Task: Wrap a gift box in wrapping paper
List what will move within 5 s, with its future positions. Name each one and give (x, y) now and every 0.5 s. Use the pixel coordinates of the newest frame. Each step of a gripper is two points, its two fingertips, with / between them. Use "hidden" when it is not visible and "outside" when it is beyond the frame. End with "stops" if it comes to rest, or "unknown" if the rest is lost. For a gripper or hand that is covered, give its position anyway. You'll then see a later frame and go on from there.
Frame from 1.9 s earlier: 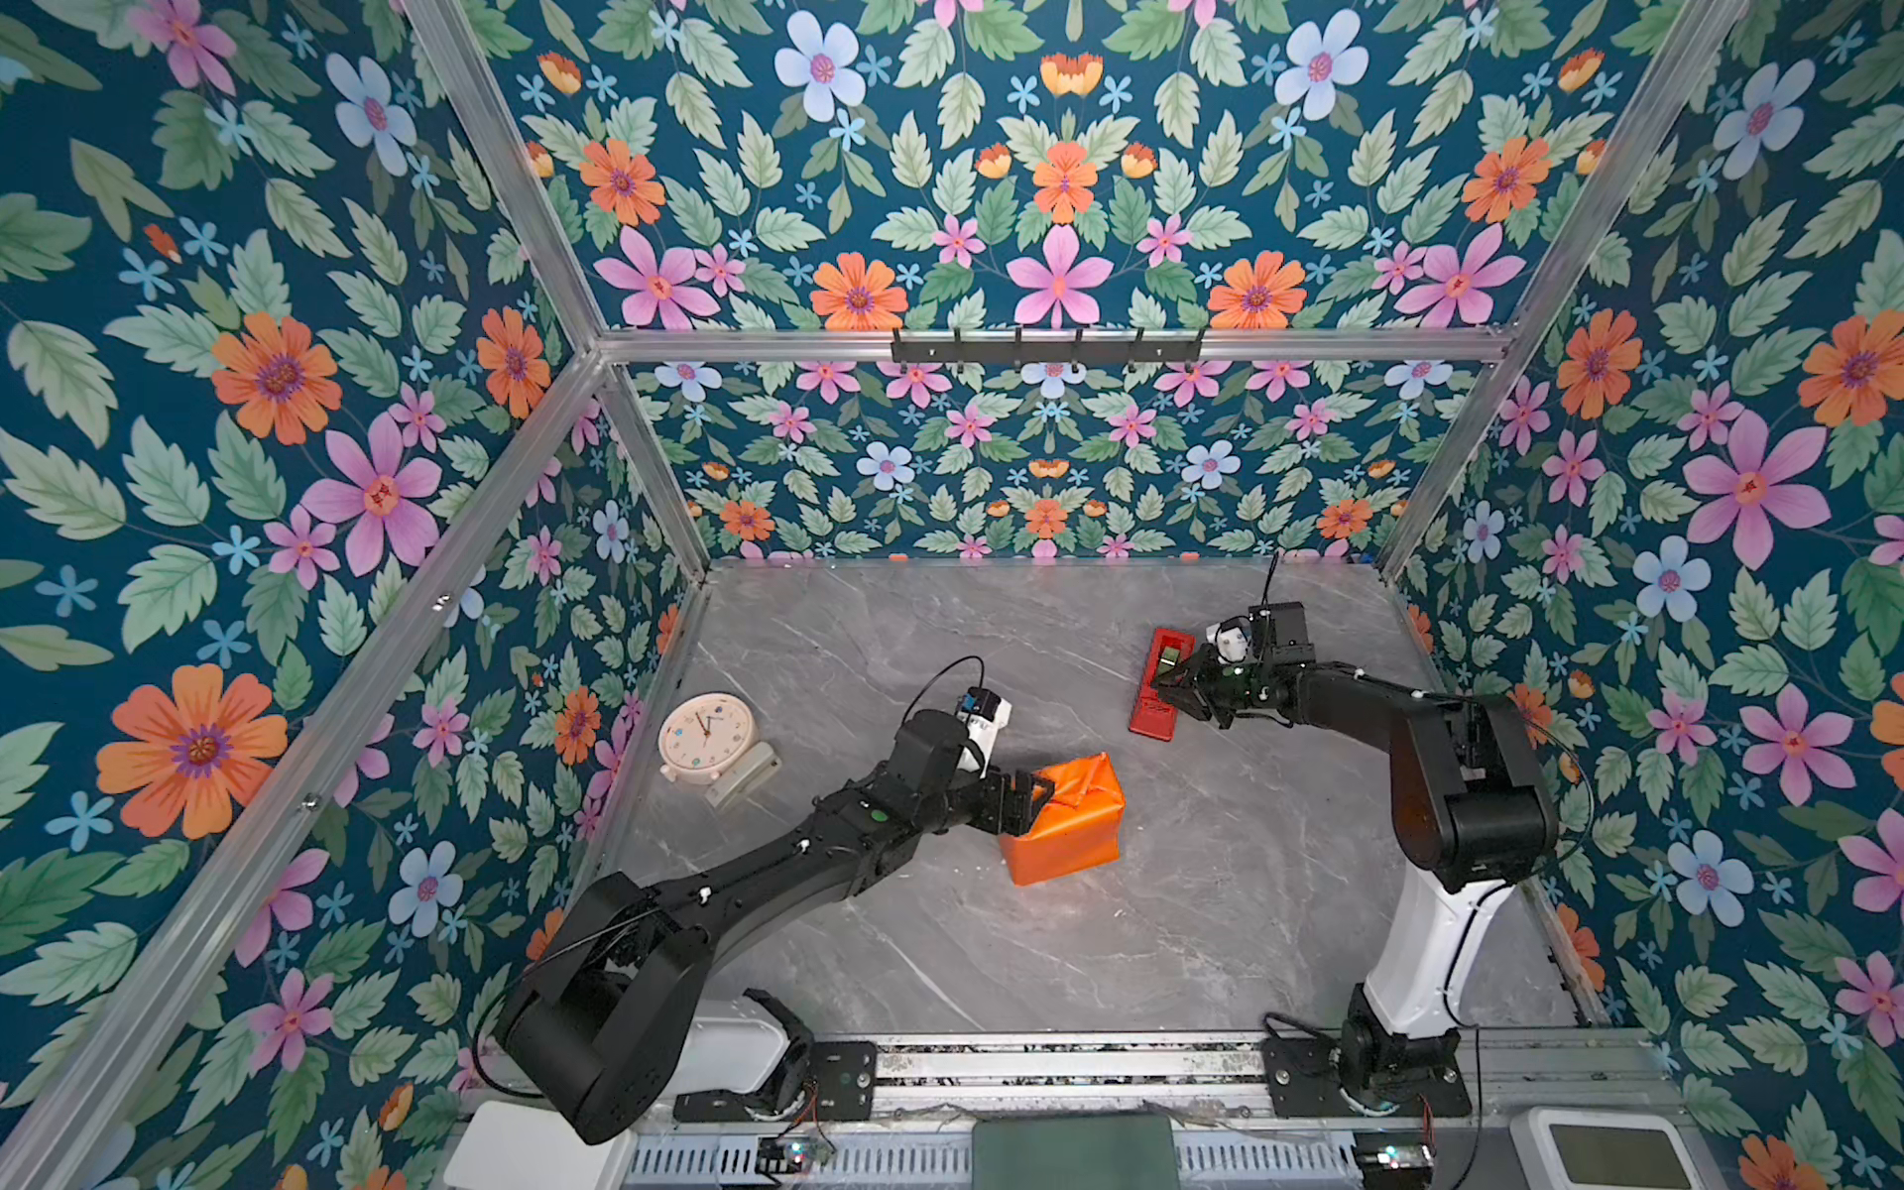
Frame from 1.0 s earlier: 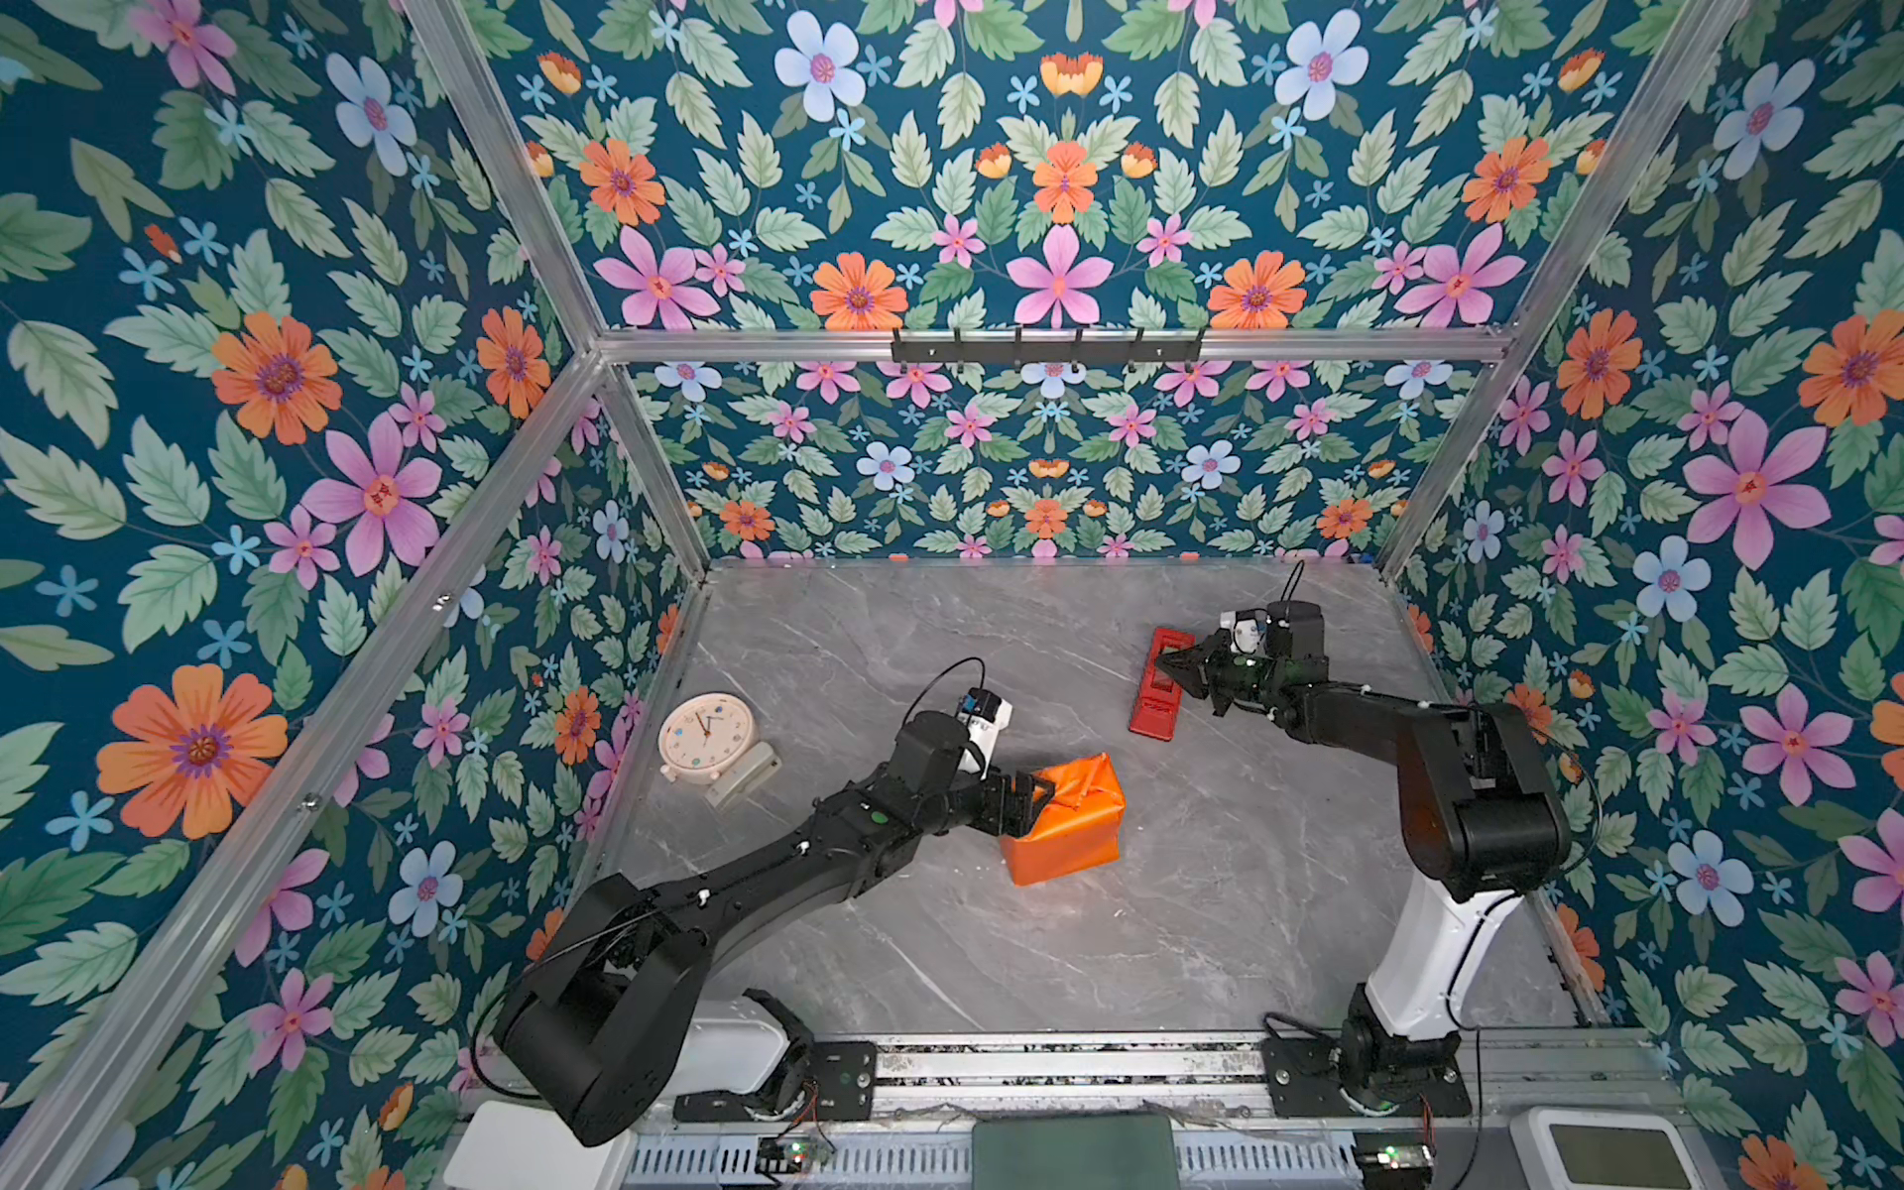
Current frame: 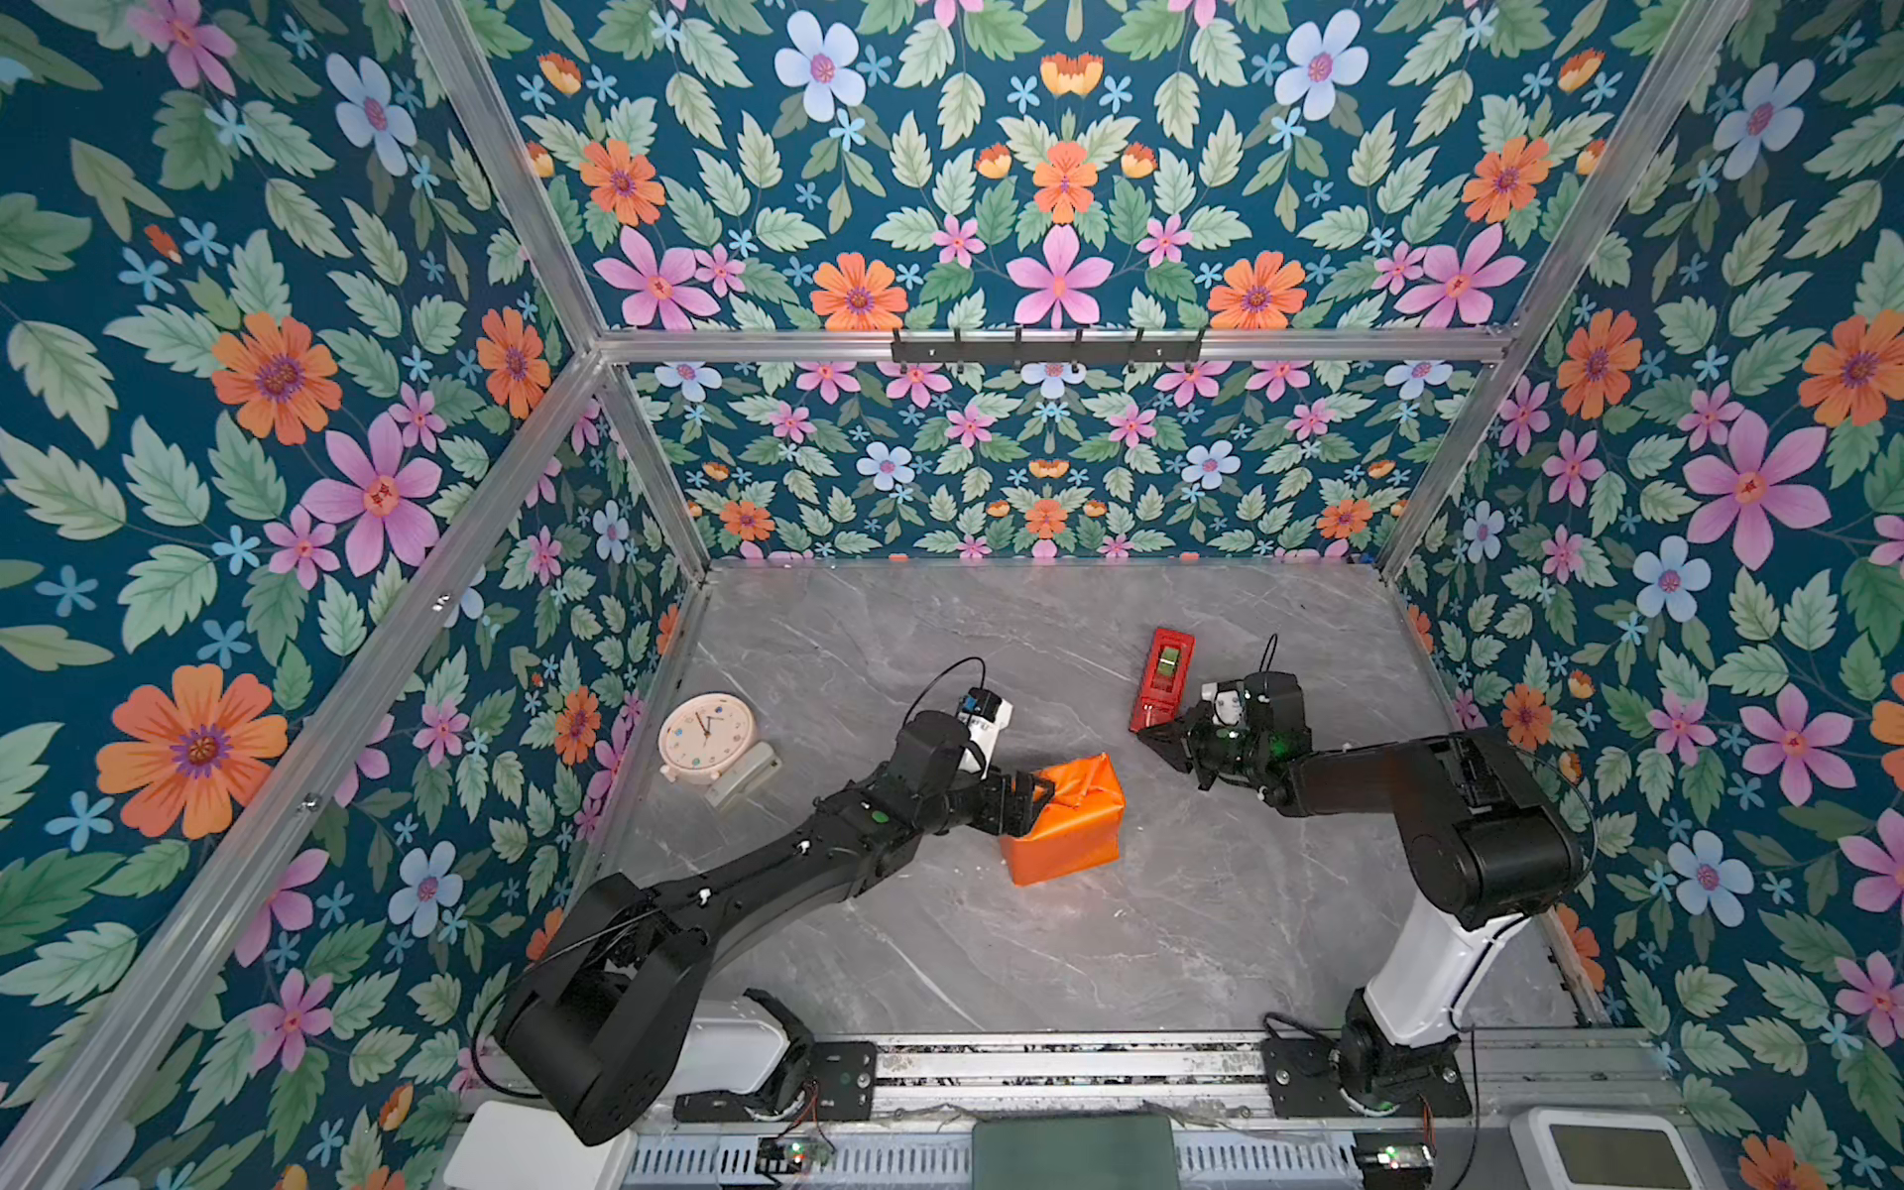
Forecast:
robot's right gripper: (1141, 732)/(1141, 733) (1149, 749)/(1150, 750) (1163, 706)/(1170, 714) (1171, 680)/(1180, 691) (1162, 684)/(1170, 696) (1158, 685)/(1159, 687) (1157, 669)/(1158, 671) (1154, 678)/(1154, 680) (1147, 709)/(1147, 711) (1146, 727)/(1146, 728) (1157, 730)/(1158, 731)

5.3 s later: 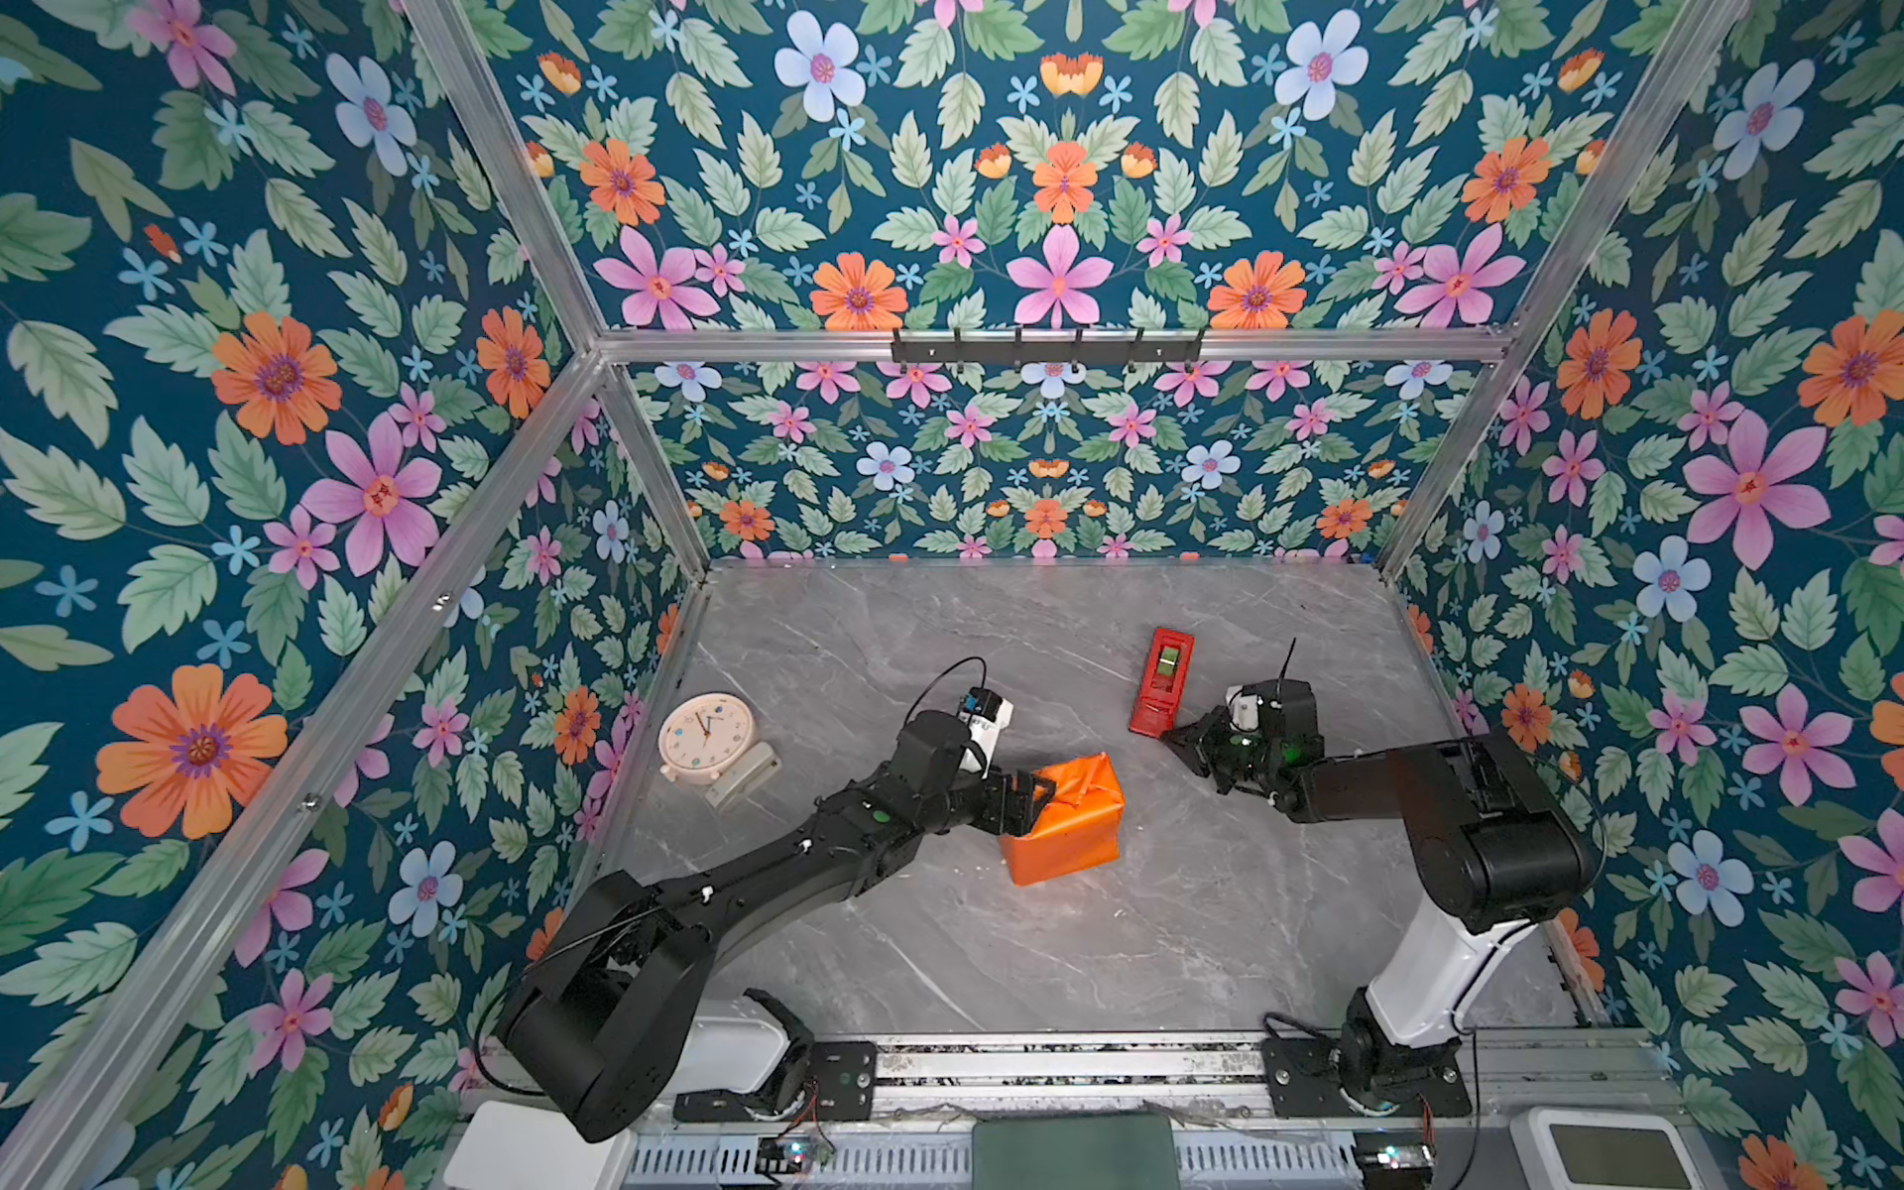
robot's right gripper: (1164, 734)/(1165, 736) (1174, 750)/(1175, 751) (1171, 680)/(1185, 692) (1163, 678)/(1173, 690) (1150, 676)/(1155, 686) (1154, 672)/(1155, 674) (1149, 662)/(1149, 663) (1144, 686)/(1145, 687) (1143, 713)/(1143, 714) (1149, 723)/(1150, 725) (1159, 736)/(1159, 738)

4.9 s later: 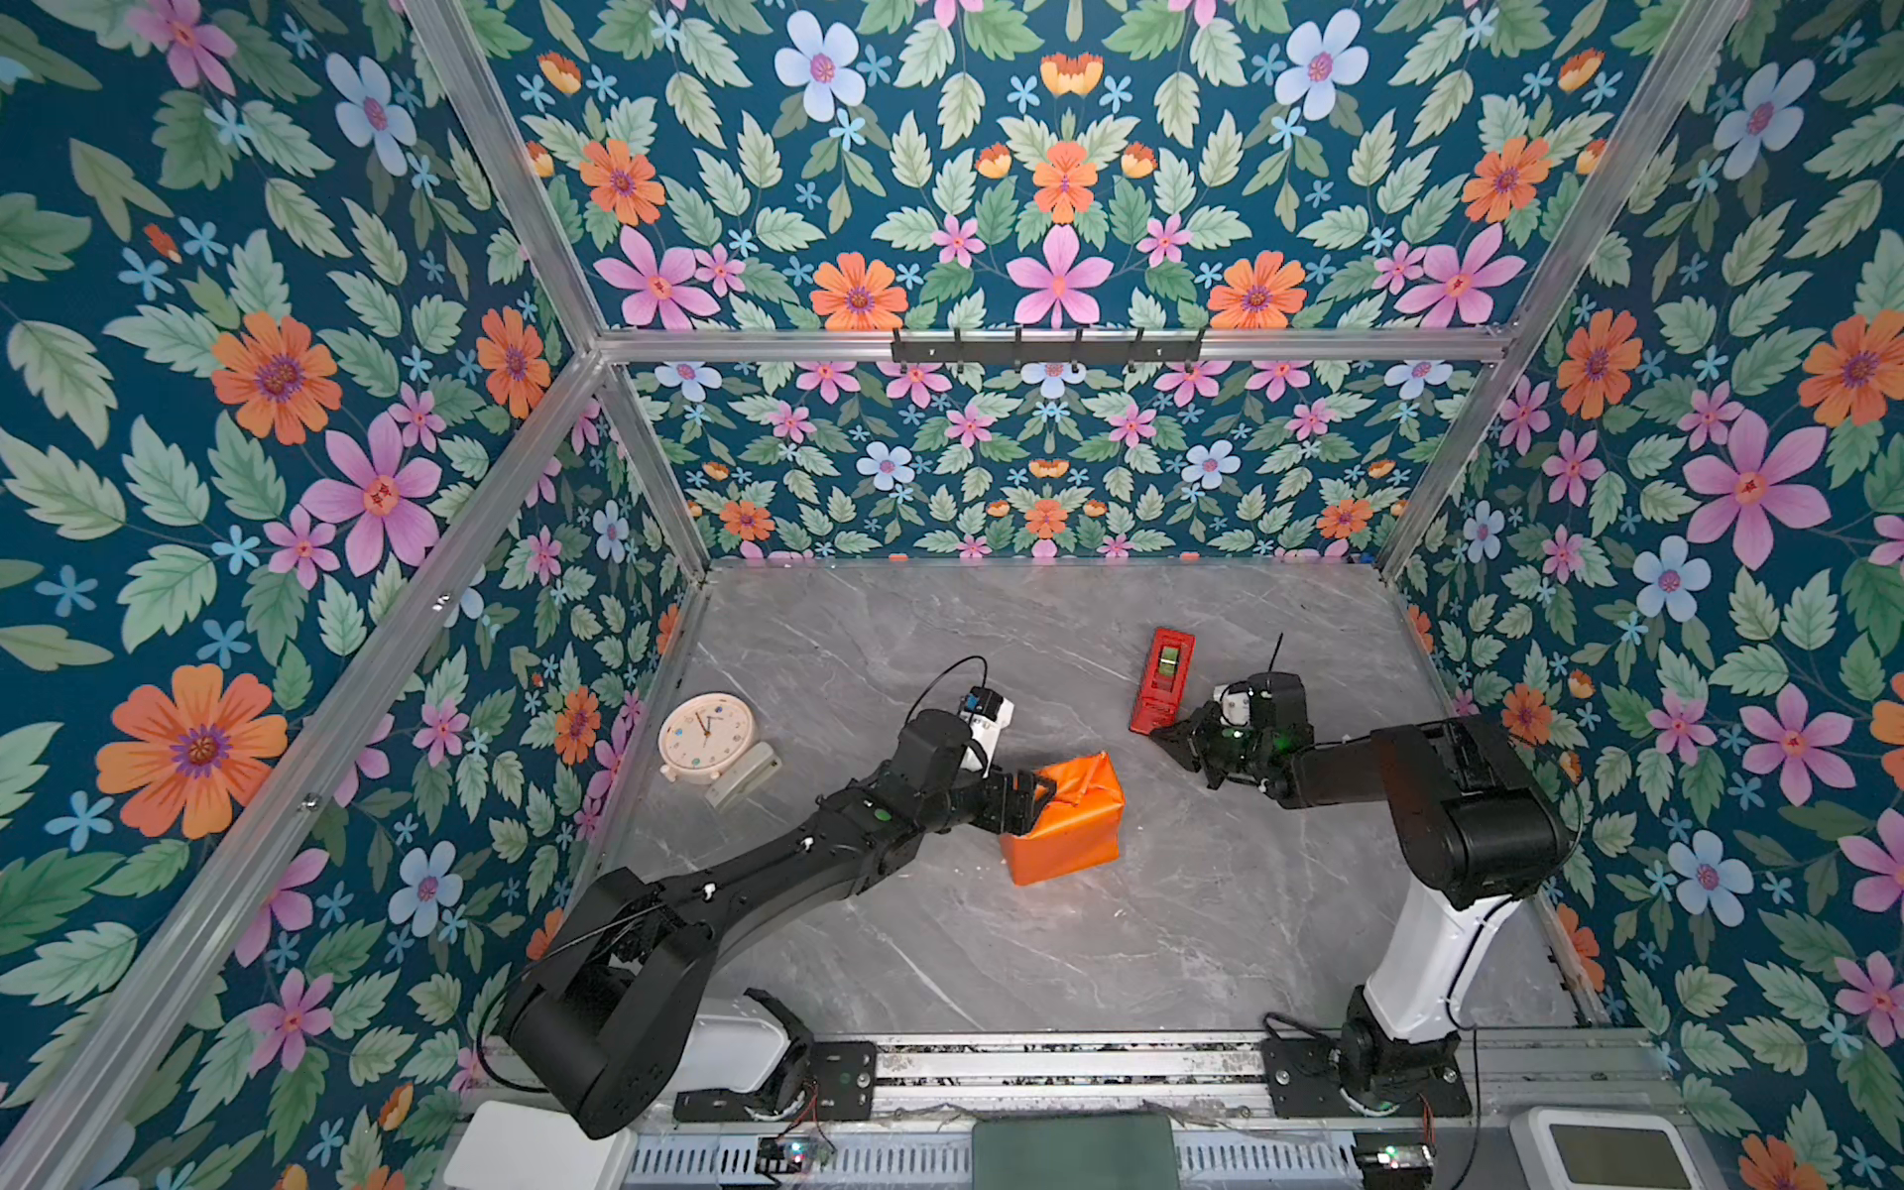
robot's right gripper: (1157, 732)/(1158, 733) (1162, 734)/(1163, 735) (1158, 719)/(1159, 720) (1160, 690)/(1160, 691) (1158, 670)/(1159, 672) (1149, 732)/(1150, 734) (1166, 744)/(1167, 745) (1185, 734)/(1186, 735) (1100, 766)/(1101, 767) (1084, 796)/(1085, 797) (1080, 803)/(1081, 804)

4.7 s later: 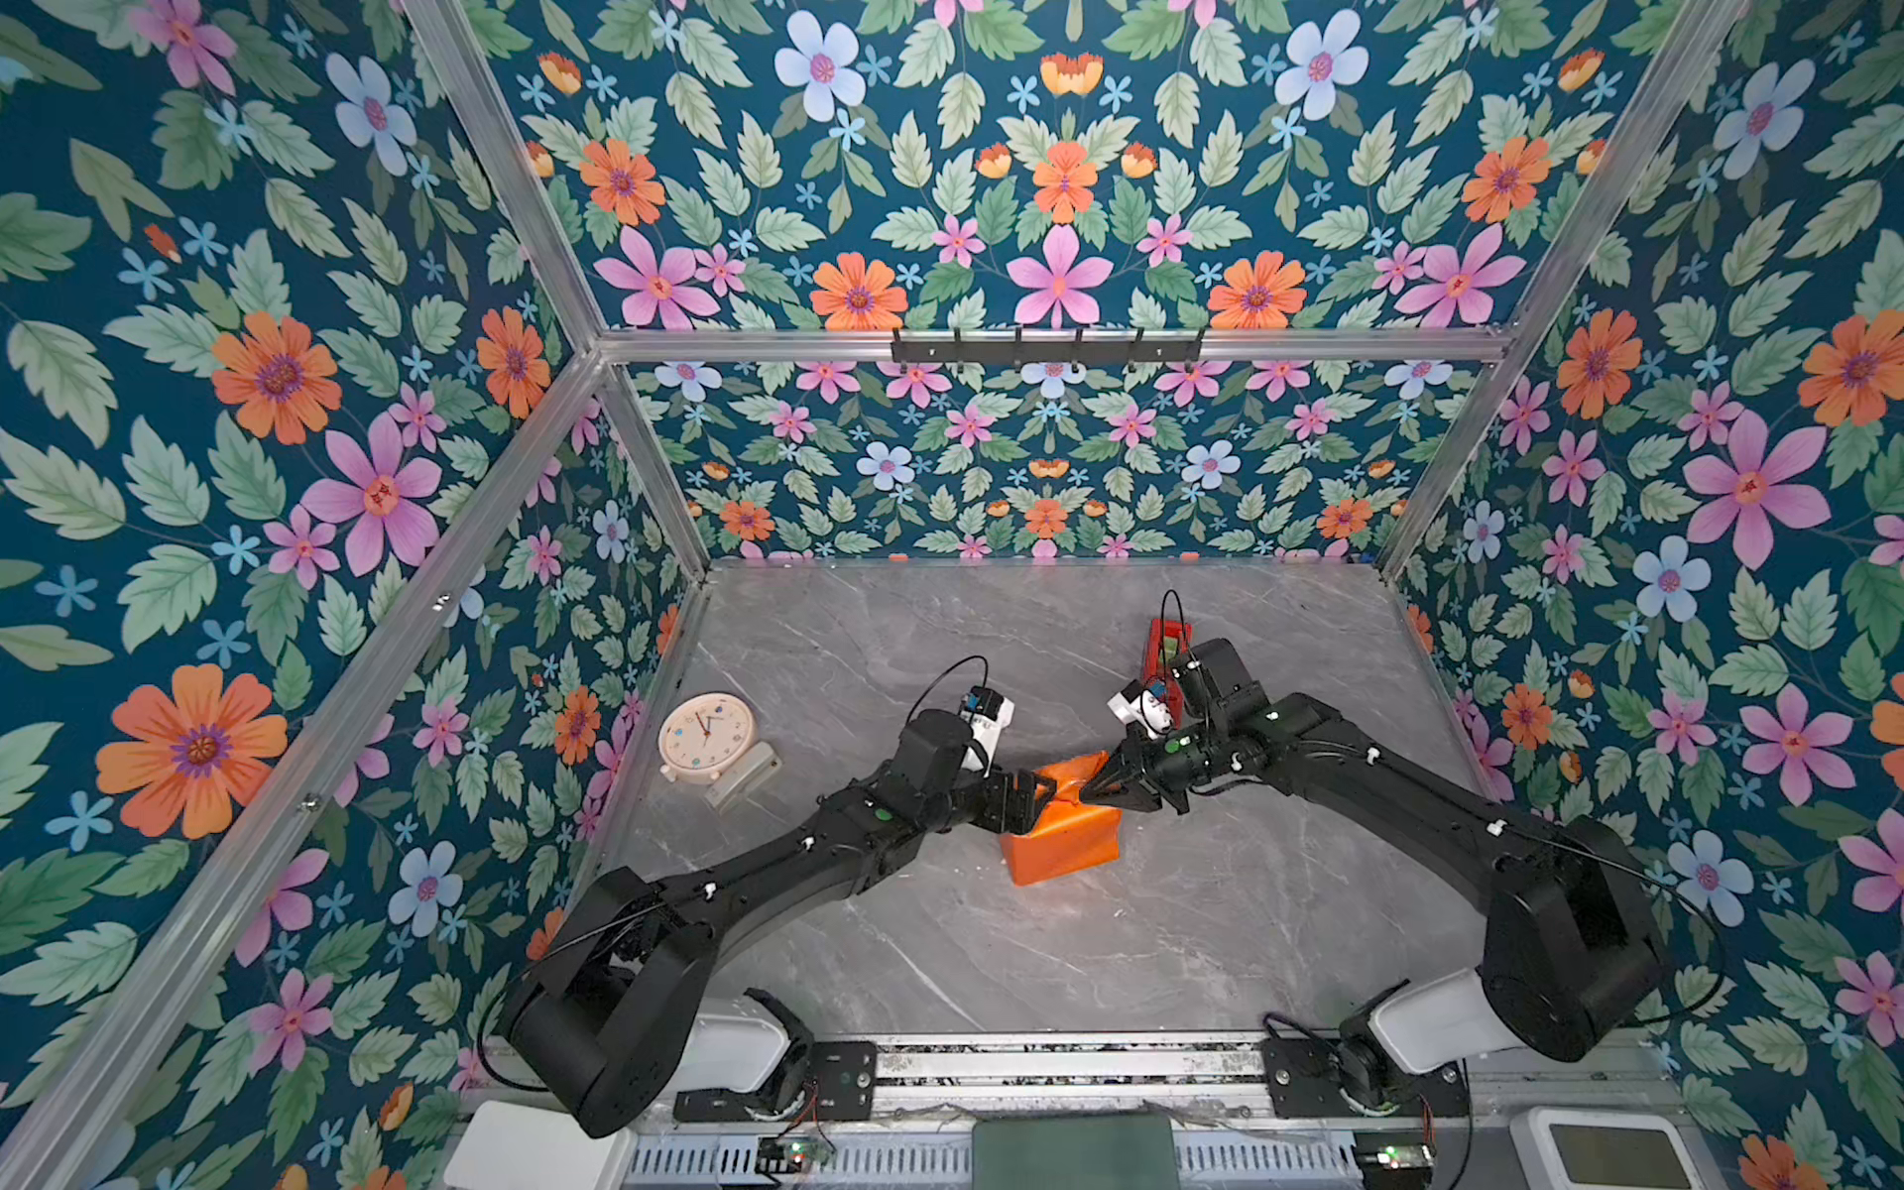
robot's right gripper: (1080, 794)/(1081, 796) (1085, 803)/(1089, 805) (1071, 800)/(1093, 803) (1085, 797)/(1106, 801) (1073, 793)/(1074, 794) (1078, 810)/(1079, 810) (1068, 812)/(1081, 812) (1072, 795)/(1088, 796) (1130, 790)/(1149, 792) (1185, 711)/(1202, 728) (1173, 699)/(1180, 707)

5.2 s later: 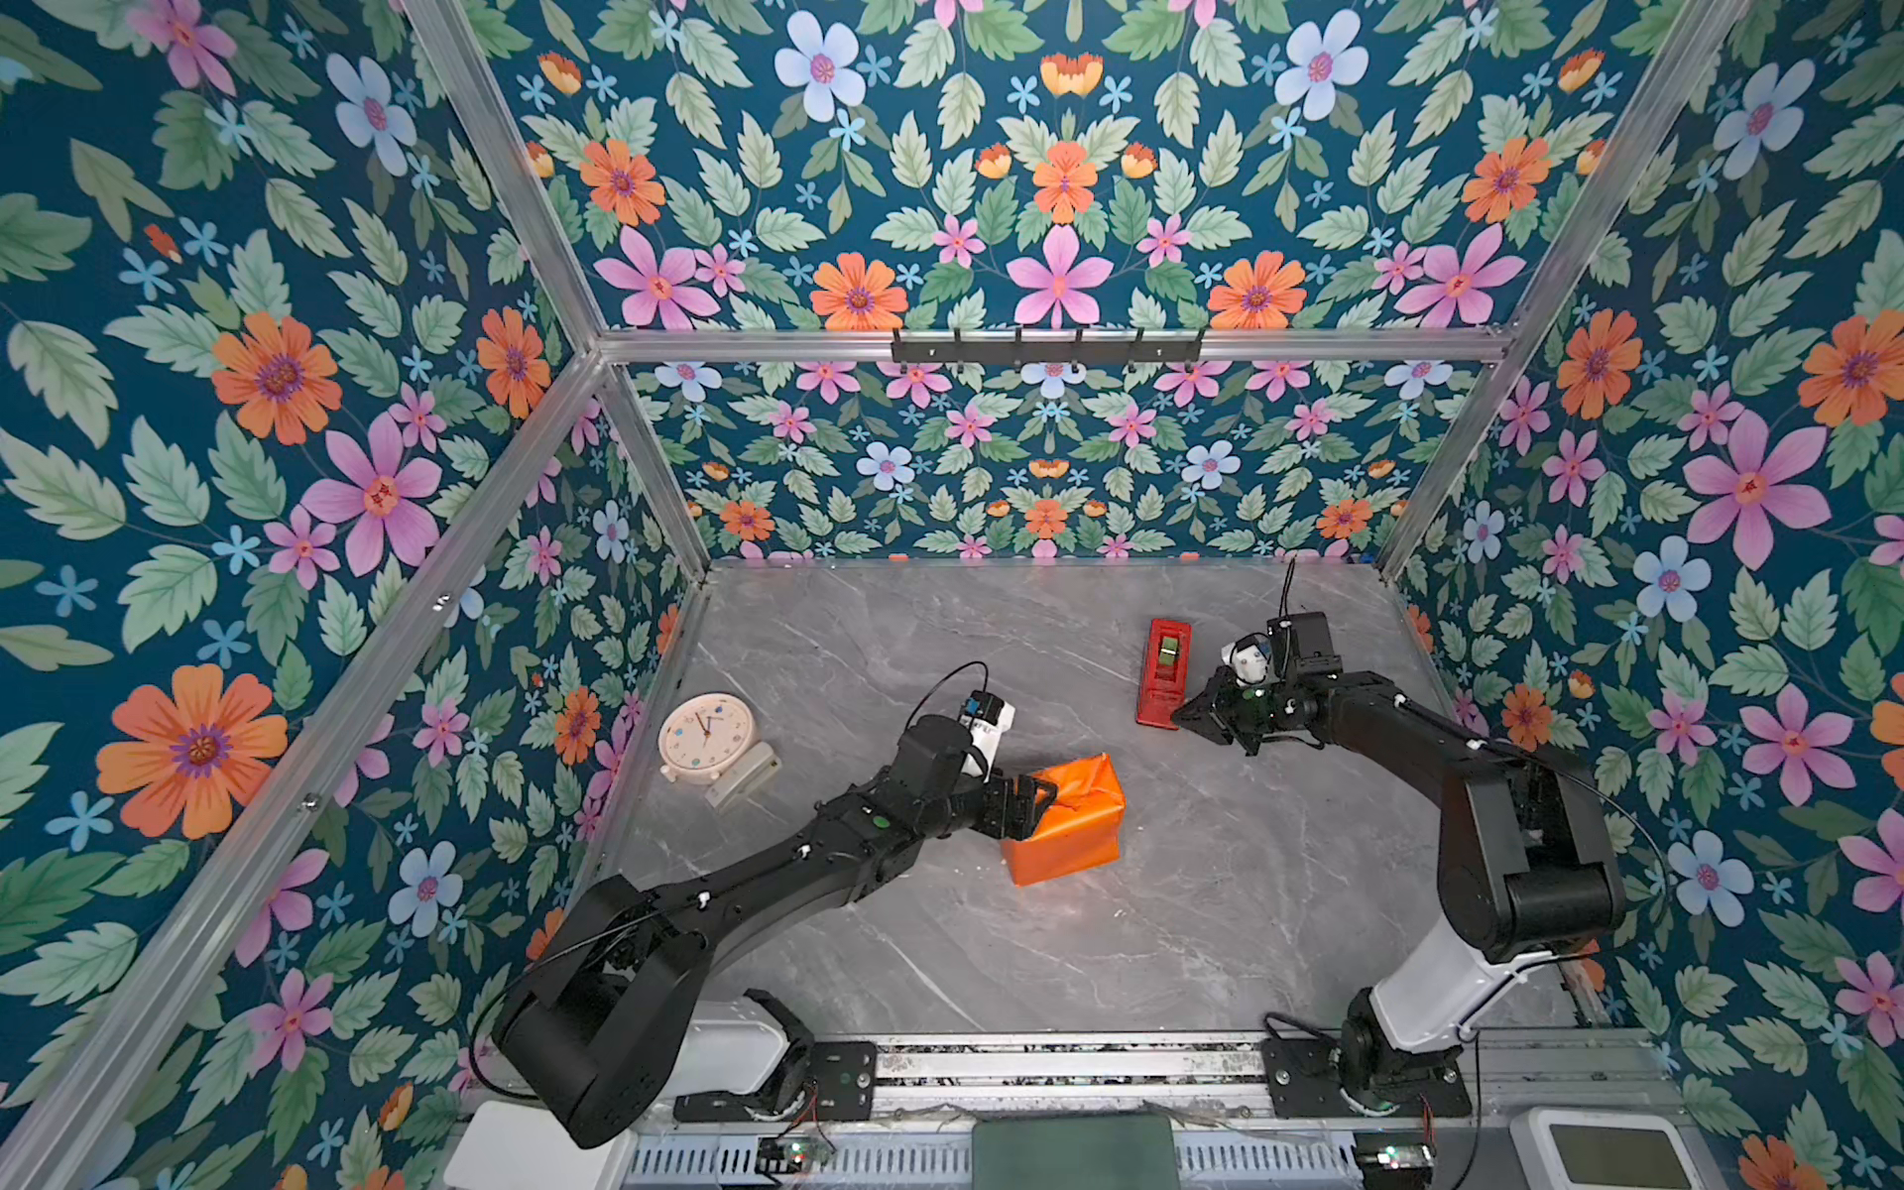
robot's right gripper: (1173, 715)/(1175, 717) (1179, 697)/(1191, 714) (1171, 674)/(1180, 688) (1161, 673)/(1166, 682) (1158, 676)/(1159, 677) (1157, 660)/(1158, 661) (1158, 654)/(1158, 655) (1160, 648)/(1161, 648) (1158, 650)/(1158, 651) (1164, 619)/(1164, 620) (1157, 687)/(1157, 688)

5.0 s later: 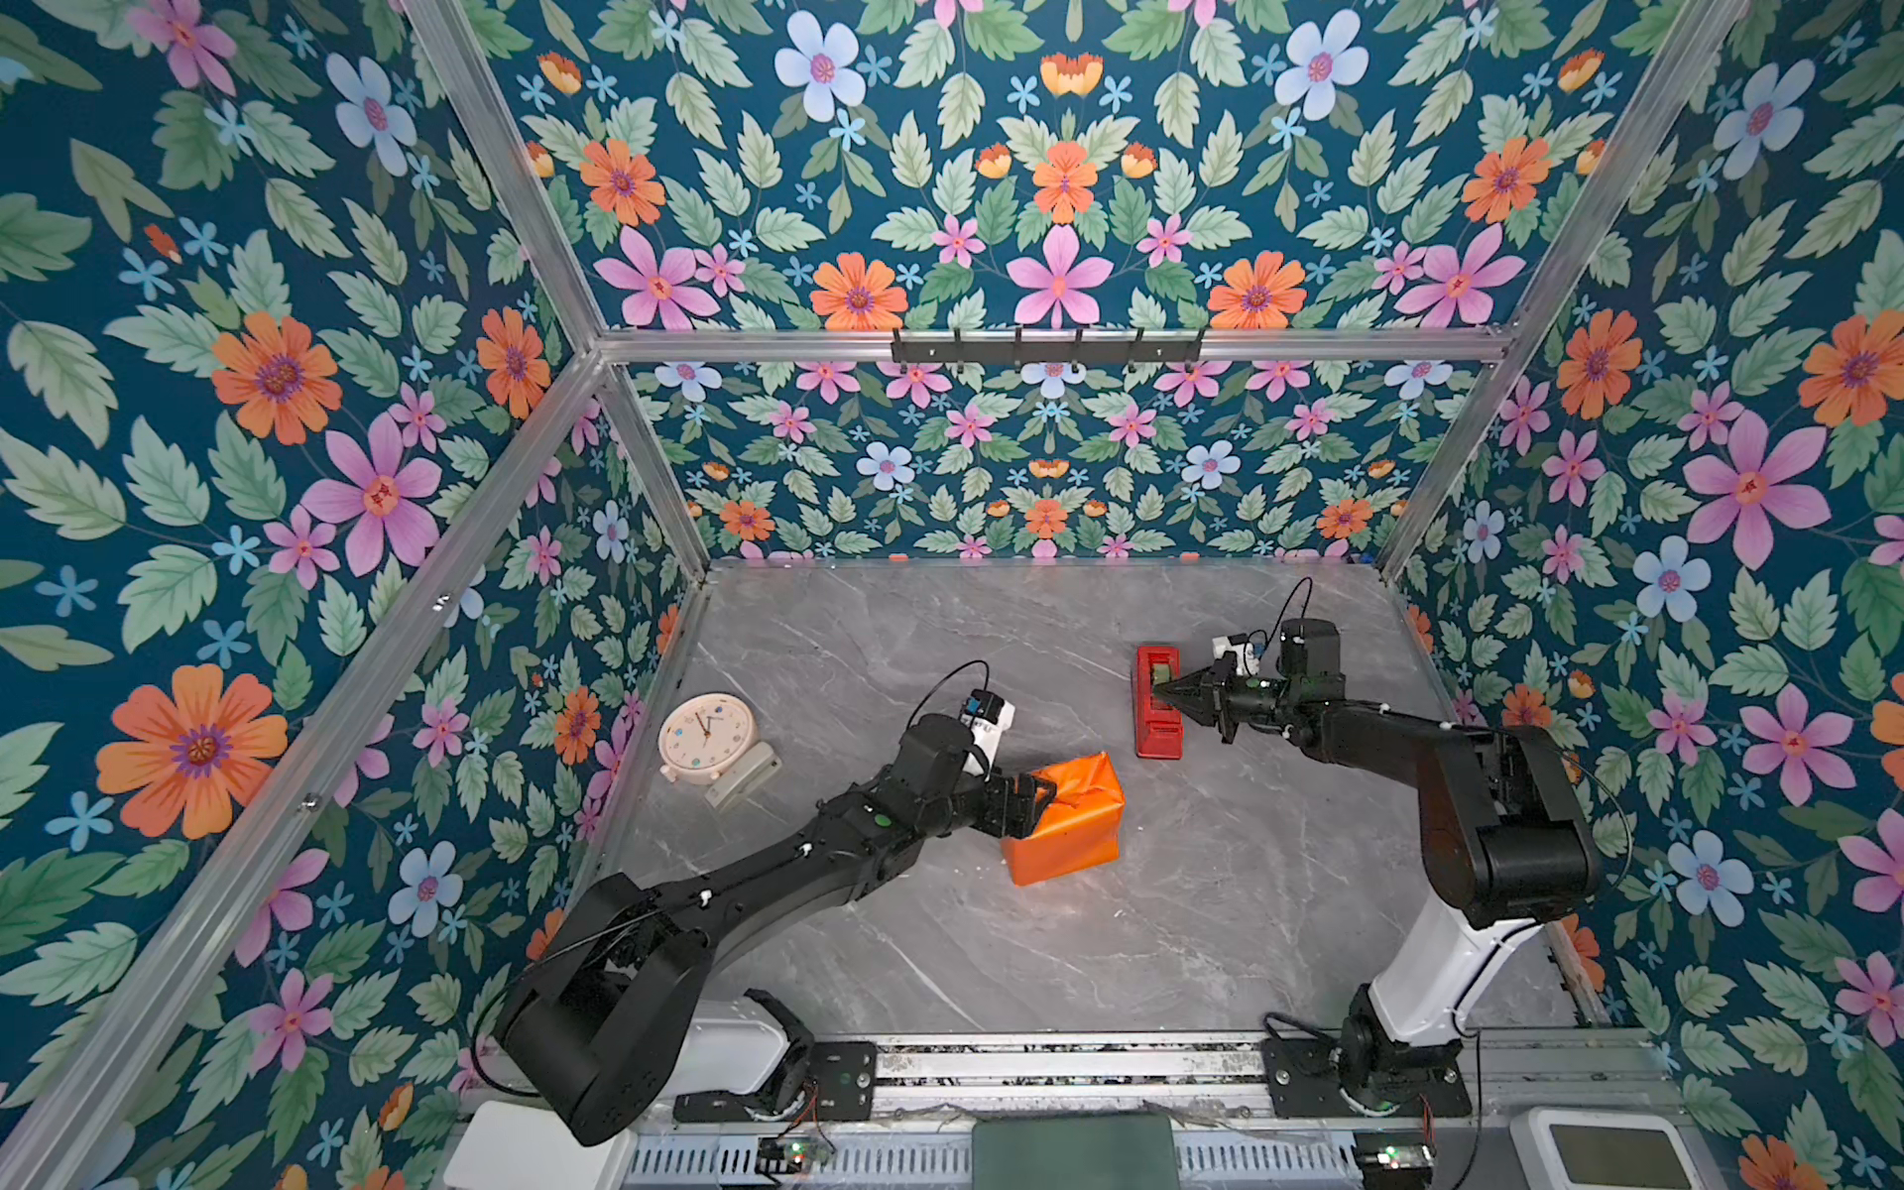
robot's right gripper: (1157, 687)/(1157, 688) (1159, 728)/(1159, 729) (1164, 741)/(1164, 742) (1164, 750)/(1164, 751) (1163, 747)/(1163, 748) (1173, 756)/(1173, 757) (1107, 785)/(1108, 786) (1061, 810)/(1063, 811) stops

